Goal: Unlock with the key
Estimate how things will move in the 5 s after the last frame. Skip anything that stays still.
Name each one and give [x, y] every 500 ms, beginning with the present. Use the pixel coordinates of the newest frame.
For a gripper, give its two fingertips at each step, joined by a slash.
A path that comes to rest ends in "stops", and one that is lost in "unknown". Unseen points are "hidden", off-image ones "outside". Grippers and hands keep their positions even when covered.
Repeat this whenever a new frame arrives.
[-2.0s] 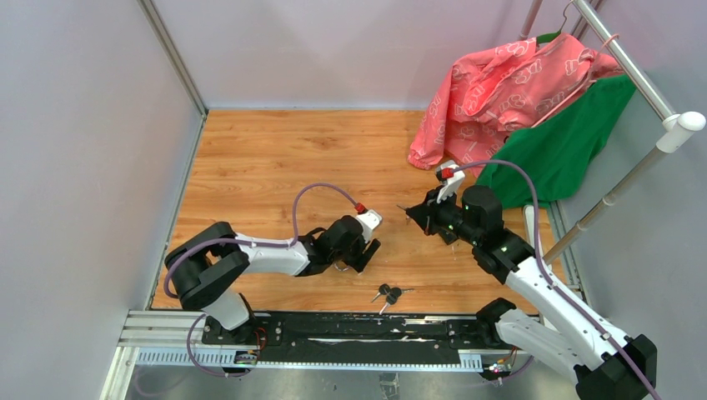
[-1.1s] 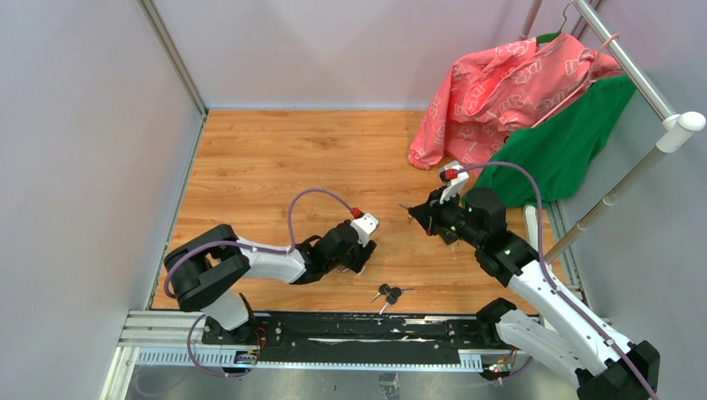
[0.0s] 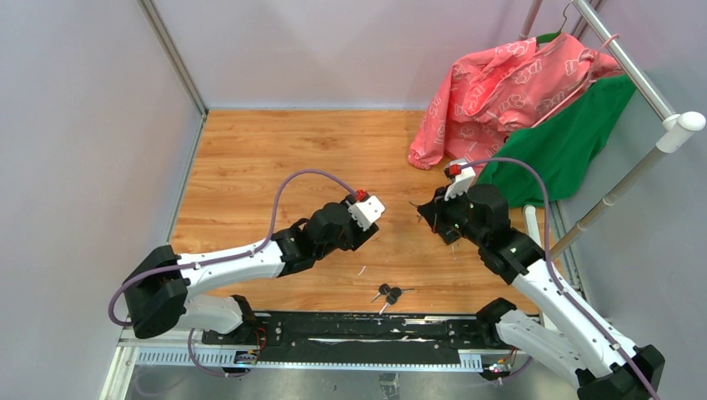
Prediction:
brass padlock: hidden hidden [346, 225] [354, 226] [363, 233] [366, 235] [368, 238] stops
small silver key on a ring: [418, 208] [418, 210] [418, 213] [412, 216] [399, 229] [401, 238] [399, 241] [397, 241] stops
robot's left gripper: [357, 210]/[369, 226] [354, 207]/[366, 224] [349, 217]/[360, 234] [356, 215]/[366, 234] [368, 222]/[374, 243] [374, 223]/[378, 245] [377, 226]/[381, 248] stops
robot's right gripper: [420, 207]/[420, 207] [421, 208]/[422, 208] [420, 211]/[420, 211] [416, 215]/[416, 215] [402, 226]/[402, 226] [405, 237]/[405, 237] [402, 239]/[402, 239] [401, 239]/[401, 239] [399, 241]/[399, 241] [398, 246]/[398, 246] [397, 247]/[397, 247]

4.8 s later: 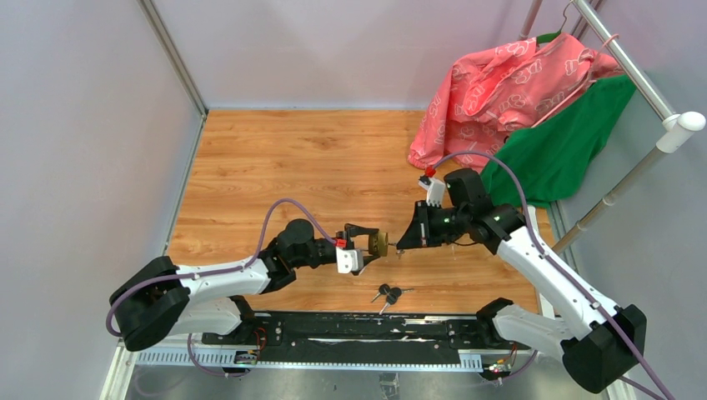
small silver key on a ring: [397, 246] [396, 246] [398, 247] [399, 247] [400, 246] [401, 248] [404, 248] [408, 249] [410, 252] [414, 251] [417, 248]
robot's left gripper: [379, 233]/[381, 255] [380, 231]/[382, 252] [383, 232]/[384, 254] [382, 233]/[383, 255] [384, 231]/[386, 253] [383, 226]/[386, 247] [390, 229]/[390, 251] [390, 228]/[389, 249] [390, 231]/[390, 253] [389, 233]/[389, 257] [389, 244]/[387, 268]
robot's right gripper: [398, 246]/[398, 246] [397, 247]/[397, 247] [400, 247]/[400, 247] [398, 248]/[398, 248] [400, 246]/[400, 246] [397, 246]/[397, 246] [407, 248]/[407, 248] [410, 247]/[410, 247] [415, 254]/[415, 254] [415, 255]/[415, 255] [420, 250]/[420, 250]

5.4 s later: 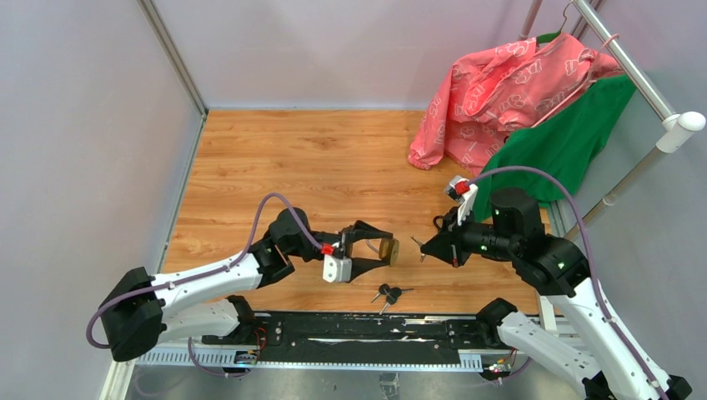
brass padlock: [382, 249] hidden [345, 259] [345, 259] [345, 259] [345, 259] [345, 259] hidden hidden [345, 259] [345, 259]
small silver key on a ring: [420, 246] [420, 234] [412, 228] [411, 224] [405, 219] [390, 238] [384, 253] hidden hidden hidden hidden
robot's left gripper: [392, 238]/[389, 261] [373, 235]/[374, 256] [353, 252]/[355, 271] [357, 241]/[360, 271] [356, 213]/[365, 248] [359, 214]/[367, 241] [371, 232]/[373, 246] [378, 247]/[378, 249] [381, 241]/[381, 241] [381, 253]/[381, 253] [378, 260]/[378, 260]
robot's right gripper: [422, 247]/[422, 247] [423, 235]/[423, 235] [415, 227]/[415, 227] [415, 225]/[415, 225] [407, 218]/[407, 218] [390, 236]/[391, 236] [387, 256]/[387, 255] [382, 257]/[382, 257] [382, 252]/[393, 248] [402, 246]/[413, 230] [395, 249]/[400, 233]

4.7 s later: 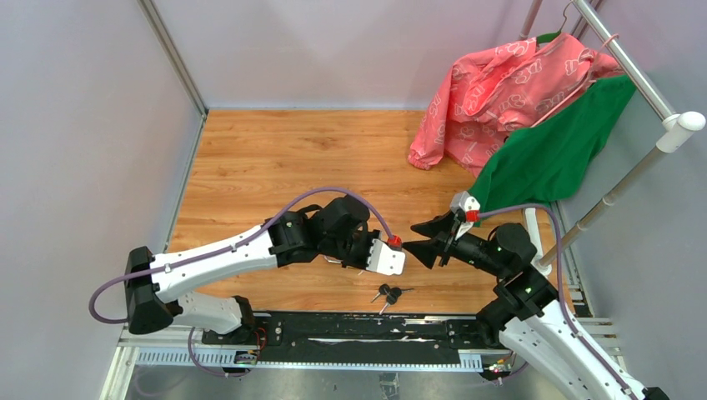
small silver key on a ring: hidden hidden hidden hidden hidden [391, 249] [398, 243] [409, 237] [414, 243] [417, 248] [419, 249]
robot's left gripper: [380, 257]/[380, 257] [378, 260]/[378, 260] [377, 260]/[377, 260] [376, 260]/[376, 260] [378, 258]/[378, 258] [369, 233]/[366, 274] [342, 201]/[367, 229] [330, 217]/[355, 233] [350, 241]/[356, 272] [361, 238]/[358, 267] [361, 241]/[358, 267]
robot's right gripper: [401, 242]/[410, 227] [390, 257]/[394, 241] [379, 263]/[382, 252] [378, 259]/[379, 256] [381, 256]/[381, 256] [387, 250]/[387, 250] [393, 235]/[393, 234] [409, 229]/[410, 229] [412, 233]/[413, 232] [417, 239]/[417, 238] [416, 241]/[416, 241]

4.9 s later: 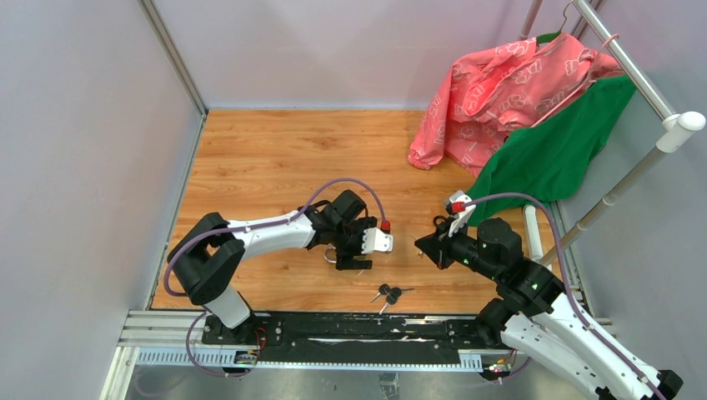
brass padlock: [345, 259] [345, 259] [357, 257] [366, 257] [367, 256] [367, 256] [367, 256] [367, 254] [371, 238] [365, 221] [361, 234]
small silver key on a ring: [419, 249] [419, 249] [421, 247] [423, 245] [422, 244] [422, 244] [422, 245] [421, 245] [420, 244] [420, 238] [417, 232]
robot's left gripper: [362, 240]/[359, 268] [357, 250]/[354, 272] [372, 251]/[371, 269] [368, 245]/[370, 274] [367, 241]/[370, 269] [373, 243]/[373, 269] [377, 246]/[376, 266] [376, 247]/[375, 265] [378, 228]/[380, 249] [366, 207]/[374, 228] [365, 224]/[370, 245]

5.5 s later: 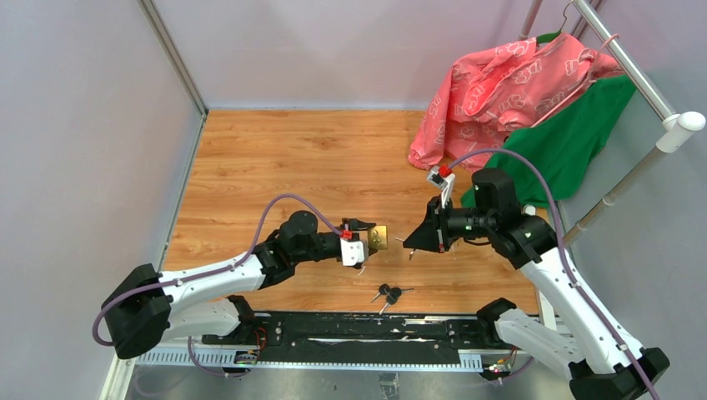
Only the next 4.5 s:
brass padlock: [368, 236] [375, 240] [377, 242] [377, 243] [377, 244] [377, 243] [377, 243] [377, 243] [379, 247] [381, 250]
small silver key on a ring: [405, 245] [408, 253] [410, 257] [408, 254] [407, 252] [407, 253] [406, 252] [405, 252] [407, 257] [409, 261]
robot's left gripper: [376, 227]/[378, 249] [385, 229]/[385, 252] [388, 231]/[387, 255] [388, 233]/[387, 257] [389, 234]/[387, 258] [389, 232]/[387, 256] [389, 232]/[387, 256] [389, 232]/[387, 257] [390, 237]/[388, 261] [396, 244]/[391, 268]
robot's right gripper: [404, 243]/[405, 242] [407, 251]/[407, 251] [410, 256]/[411, 256] [407, 252]/[408, 251] [407, 250]/[407, 250] [407, 251]/[407, 251] [406, 250]/[406, 250] [405, 250]/[405, 250] [406, 256]/[406, 256] [408, 264]/[409, 264]

